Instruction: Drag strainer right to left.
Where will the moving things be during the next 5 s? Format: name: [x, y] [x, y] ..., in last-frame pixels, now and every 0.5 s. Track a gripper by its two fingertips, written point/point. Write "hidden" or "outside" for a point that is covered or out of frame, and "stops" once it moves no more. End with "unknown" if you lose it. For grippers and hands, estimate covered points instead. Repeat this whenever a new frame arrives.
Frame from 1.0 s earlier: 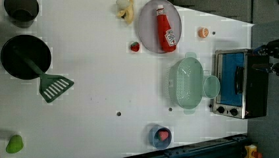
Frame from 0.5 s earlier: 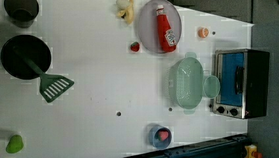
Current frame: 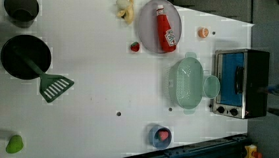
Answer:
green oval strainer: [185, 83] [185, 83] [185, 83] [185, 83] [183, 83] [176, 83] [165, 86] [152, 85] [139, 85] [128, 84] [118, 84]
black robot gripper: [258, 90]/[267, 110] [219, 82]/[226, 101] [191, 78]/[196, 96] [180, 79]/[182, 97] [175, 79]/[175, 96] [167, 79]/[168, 96] [155, 81]/[155, 99] [141, 81]/[141, 99] [126, 80]/[128, 99] [112, 79]/[114, 99] [99, 78]/[100, 99]

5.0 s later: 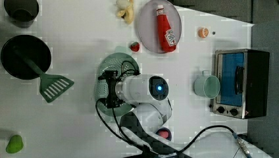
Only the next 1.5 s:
green oval strainer: [117, 84] [114, 83] [112, 83] [111, 83]
black robot gripper: [98, 78]/[99, 100] [117, 72]/[120, 95] [148, 67]/[156, 90] [175, 62]/[187, 85]

